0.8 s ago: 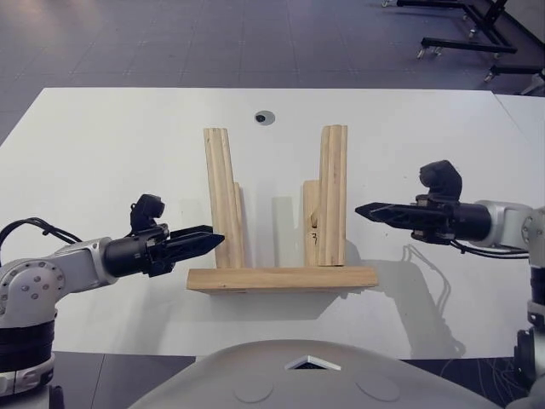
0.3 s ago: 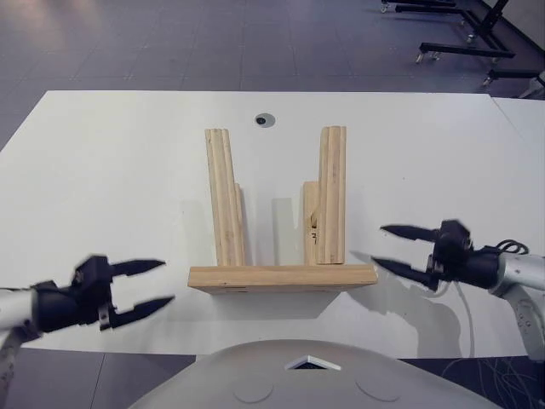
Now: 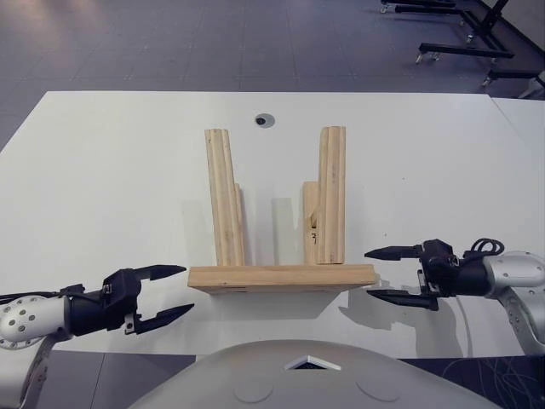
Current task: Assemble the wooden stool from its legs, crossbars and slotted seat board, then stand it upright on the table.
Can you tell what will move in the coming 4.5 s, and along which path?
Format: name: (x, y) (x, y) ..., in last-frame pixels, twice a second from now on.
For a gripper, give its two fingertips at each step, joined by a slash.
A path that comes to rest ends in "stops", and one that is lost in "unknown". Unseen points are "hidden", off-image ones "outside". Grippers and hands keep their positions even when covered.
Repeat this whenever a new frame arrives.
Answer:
wooden stool: (279, 225) (279, 225) (276, 220) (292, 180) (298, 165) (291, 148) (287, 135) (288, 126) (292, 111) (295, 104)
left gripper: (194, 304)/(186, 268) (227, 291)/(217, 257) (238, 291)/(227, 268) (225, 215)/(218, 212) (224, 166)/(218, 174) (206, 119)/(209, 140) (198, 107)/(200, 118) (228, 158)/(214, 153) (252, 151)/(229, 138) (253, 85)/(209, 65)
right gripper: (366, 291)/(364, 255) (338, 289)/(342, 251) (338, 277)/(341, 251) (384, 184)/(386, 183) (393, 150)/(395, 159) (368, 128)/(364, 158) (390, 121)/(362, 151) (330, 181)/(326, 172) (312, 185)/(321, 162) (368, 94)/(334, 90)

